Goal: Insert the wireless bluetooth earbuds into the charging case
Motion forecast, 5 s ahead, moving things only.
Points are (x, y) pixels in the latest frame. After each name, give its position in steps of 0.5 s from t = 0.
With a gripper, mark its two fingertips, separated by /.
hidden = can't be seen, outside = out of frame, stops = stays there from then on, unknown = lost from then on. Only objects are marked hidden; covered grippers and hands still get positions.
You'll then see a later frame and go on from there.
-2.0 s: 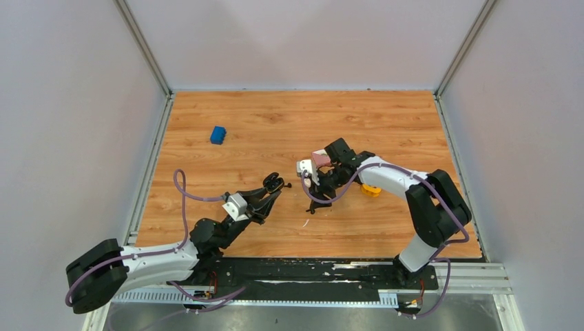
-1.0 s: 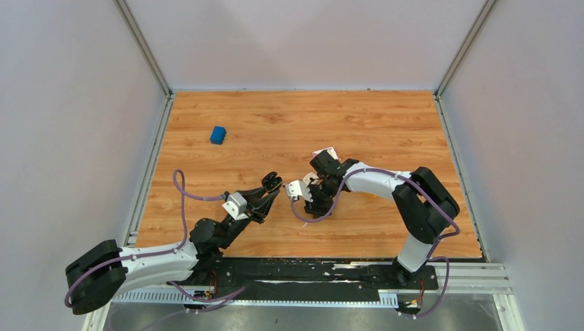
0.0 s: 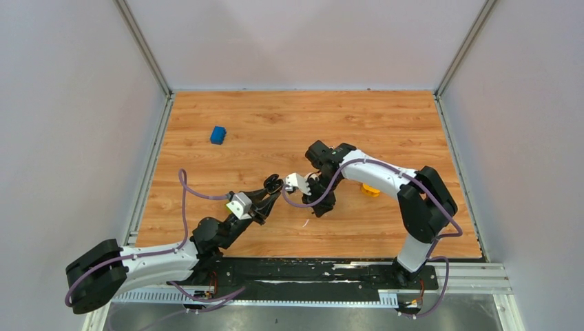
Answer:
black charging case: (273, 184) (277, 187) (295, 200) (302, 206) (304, 209) (305, 210) stops
robot's left gripper: (275, 186)/(279, 190) (278, 191)/(282, 195) (295, 202)/(298, 208) (299, 209)/(302, 214) (301, 210)/(304, 216) (304, 212)/(306, 218) stops

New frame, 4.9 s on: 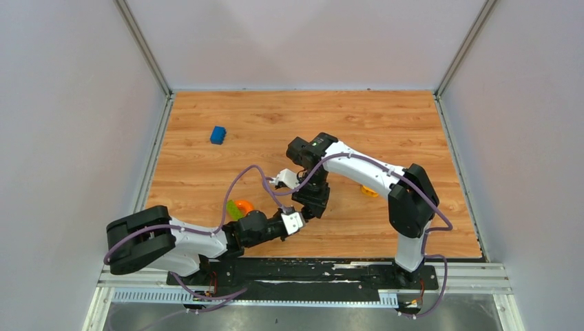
black charging case: (308, 211) (309, 211) (309, 210) (310, 209) (310, 209) (303, 204) (280, 189) (276, 186) stops
black earbud: (318, 217) (318, 216) (318, 216) (321, 221) (326, 226) stops
robot's left gripper: (306, 215)/(308, 220) (306, 214)/(308, 220) (307, 214)/(309, 219) (307, 215)/(310, 220) (308, 214)/(310, 220) (302, 208)/(305, 213) (275, 189)/(279, 193) stops
robot's right gripper: (318, 217)/(319, 212) (318, 218)/(318, 213) (320, 215)/(321, 210) (319, 216)/(320, 210) (321, 212)/(322, 204) (337, 203)/(342, 195) (326, 215)/(329, 207) (323, 226)/(326, 218) (325, 231)/(327, 223) stops

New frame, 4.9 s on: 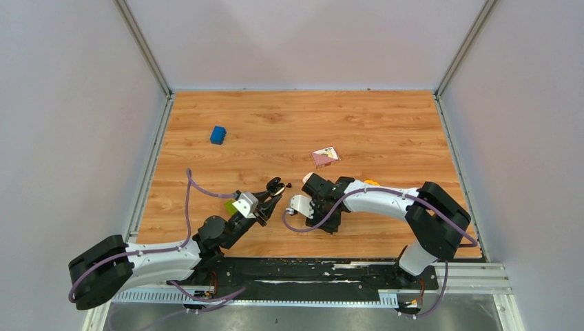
black charging case: (276, 187) (280, 189) (285, 192) (289, 194) (293, 194) (287, 202) hidden hidden hidden hidden (288, 204)
robot's left gripper: (276, 190)/(281, 194) (277, 190)/(281, 194) (280, 194)/(284, 198) (291, 199)/(295, 203) (297, 194)/(300, 198) stops
robot's right gripper: (328, 232)/(329, 225) (329, 231)/(330, 226) (326, 215)/(327, 211) (309, 188)/(310, 183) (301, 186)/(301, 181) (298, 190)/(298, 185) (299, 188)/(299, 184) (301, 188)/(300, 183) (299, 189)/(298, 185) (298, 191)/(297, 187) (301, 187)/(301, 171)

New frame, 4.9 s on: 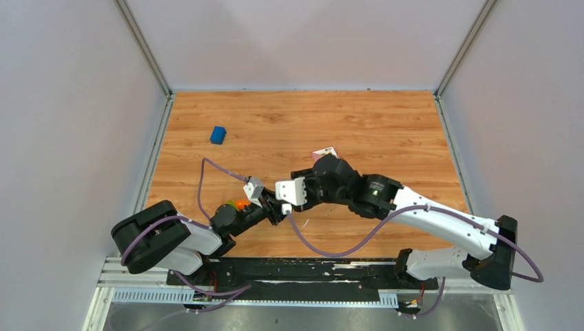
black charging case: (287, 204) (298, 203) (303, 206) (292, 198) (277, 186) (271, 184) (265, 182) stops
black earbud: hidden (287, 186) (287, 186) (287, 186) (287, 186) (281, 190) (277, 193) (277, 193) hidden hidden hidden
robot's left gripper: (297, 195)/(300, 199) (301, 203)/(303, 208) (305, 212)/(306, 217) (296, 202)/(299, 207) (276, 188)/(280, 193) (268, 183)/(272, 188) (270, 185)/(274, 190) stops
robot's right gripper: (300, 191)/(299, 176) (309, 174)/(312, 158) (314, 196)/(314, 189) (317, 180)/(318, 174) (302, 178)/(301, 167) (295, 196)/(290, 185) (290, 191)/(285, 181) (286, 196)/(280, 186) (279, 198)/(275, 190) stops

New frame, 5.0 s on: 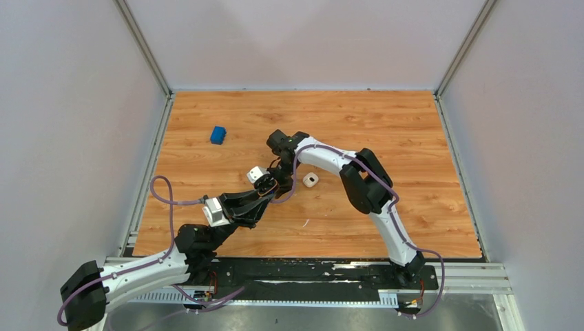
black charging case: (266, 185) (266, 185) (268, 183) (274, 183) (289, 188) (292, 178) (295, 178) (295, 177) (281, 175) (247, 172) (242, 172)
black earbud: hidden hidden (301, 184) (309, 173) (303, 175) (295, 164) (288, 176) (273, 219) hidden (252, 196) (252, 196)
robot's left gripper: (271, 187)/(274, 192) (271, 187)/(274, 192) (271, 187)/(275, 192) (276, 187)/(281, 191) (291, 192)/(294, 196) (296, 181)/(299, 185) (297, 181)/(301, 186) (298, 182)/(302, 186) (280, 176)/(285, 180) (247, 176)/(252, 179) (239, 172)/(243, 176)
robot's right gripper: (277, 198)/(274, 194) (283, 202)/(281, 199) (299, 188)/(298, 186) (309, 172)/(308, 170) (304, 174)/(302, 172) (295, 163)/(293, 161) (290, 171)/(287, 168) (303, 154)/(301, 150) (320, 139)/(328, 123) (277, 162)/(280, 150) (258, 176)/(260, 164)

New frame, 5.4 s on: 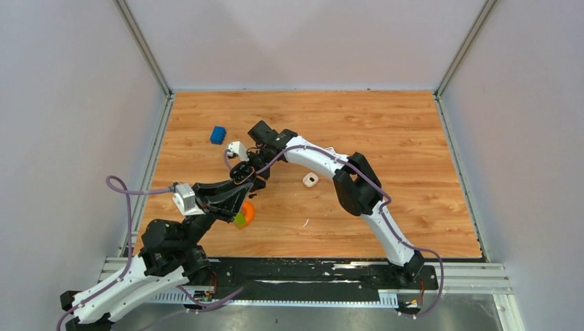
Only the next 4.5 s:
black charging case: (242, 173) (242, 173) (243, 173) (243, 173) (243, 174) (244, 175) (247, 176) (253, 176) (257, 175) (259, 175)
black earbud: (252, 196) (252, 198) (253, 199) hidden hidden hidden hidden hidden (315, 214) hidden
robot's left gripper: (248, 176)/(252, 181) (249, 177)/(253, 182) (249, 177)/(253, 182) (249, 178)/(253, 182) (249, 179)/(253, 184) (249, 179)/(253, 184) (252, 180)/(256, 184) (258, 180)/(262, 184) stops
robot's right gripper: (252, 189)/(253, 178) (252, 193)/(254, 182) (253, 194)/(255, 184) (263, 201)/(261, 189) (254, 211)/(250, 199) (255, 206)/(253, 200) (290, 208)/(289, 205) (312, 212)/(315, 203) (324, 212)/(320, 202) (318, 216)/(311, 204)

